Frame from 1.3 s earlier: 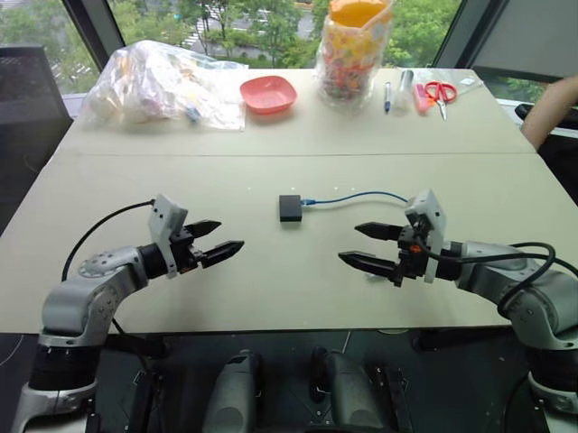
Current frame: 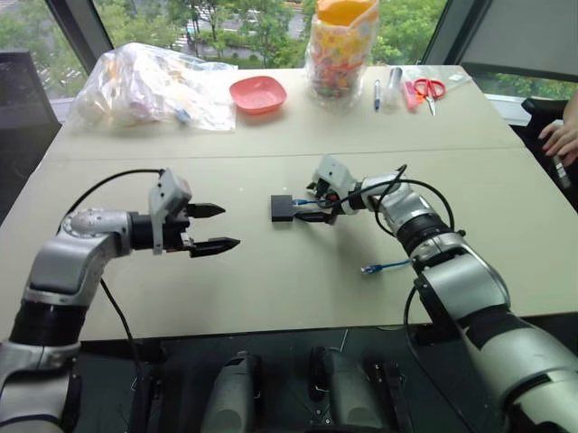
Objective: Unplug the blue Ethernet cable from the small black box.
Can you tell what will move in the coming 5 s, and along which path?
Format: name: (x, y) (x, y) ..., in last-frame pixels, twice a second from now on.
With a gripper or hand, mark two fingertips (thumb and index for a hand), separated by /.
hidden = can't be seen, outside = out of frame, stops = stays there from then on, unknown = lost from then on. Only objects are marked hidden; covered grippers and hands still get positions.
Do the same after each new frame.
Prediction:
small black box: (282, 208) (282, 182) (272, 152) (265, 135) (263, 128) (275, 127) (285, 134) (286, 134) (286, 131) (289, 138) (290, 141)
blue Ethernet cable: (379, 221) (378, 209) (372, 192) (364, 179) (357, 169) (362, 162) (370, 163) (371, 163) (371, 161) (373, 165) (373, 167)
left gripper: (226, 210)/(241, 241) (222, 182)/(241, 203) (245, 147)/(255, 157) (261, 134)/(266, 138) (256, 127)/(261, 130) (268, 126)/(273, 127) (278, 132)/(283, 134) (278, 133)/(284, 135) (278, 130)/(284, 131) (281, 135)/(286, 137) (283, 138)/(289, 140)
right gripper: (305, 188)/(294, 215) (297, 172)/(294, 181) (291, 142)/(289, 148) (302, 125)/(294, 133) (337, 121)/(314, 129) (315, 118)/(300, 123) (293, 117)/(289, 120) (298, 115)/(294, 119) (299, 112)/(295, 115) (298, 113)/(295, 118) (302, 117)/(300, 123)
human hand: (553, 128)/(539, 138) (565, 131)/(565, 144) (560, 135)/(567, 145) (552, 136)/(560, 145) (547, 139)/(555, 149) (544, 140)/(552, 151) (543, 140)/(549, 150) (543, 138)/(549, 148) (545, 136)/(551, 143) stops

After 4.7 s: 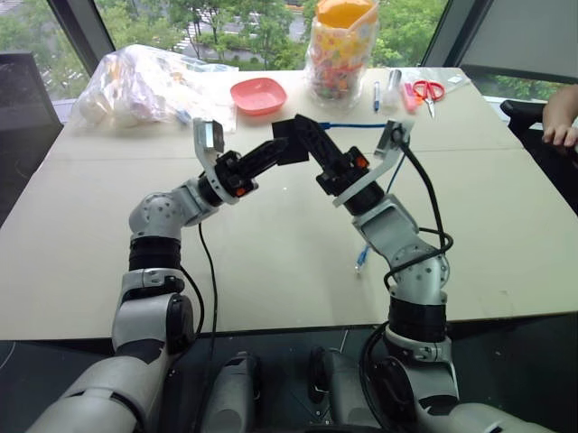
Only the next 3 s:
small black box: (291, 142) (290, 141) (275, 135) (257, 131) (292, 159) (298, 178) (294, 189)
blue Ethernet cable: (374, 168) (373, 165) (394, 168) (420, 173) (400, 189) (395, 194) (394, 194)
left gripper: (283, 139)/(288, 141) (283, 138)/(289, 140) (269, 134)/(274, 136) (252, 131)/(256, 133) (290, 156)/(296, 162) (297, 175)/(309, 185) (293, 185)/(310, 199)
right gripper: (297, 114)/(294, 120) (307, 121)/(304, 125) (336, 116)/(332, 120) (374, 111)/(370, 115) (356, 155)/(351, 160) (350, 190)/(334, 190) (359, 190)/(332, 187)
human hand: (548, 134)/(544, 142) (545, 136)/(549, 144) (548, 153)/(560, 169) (552, 177)/(572, 202) (555, 172)/(557, 185) (558, 178)/(559, 187) (556, 181)/(562, 190)

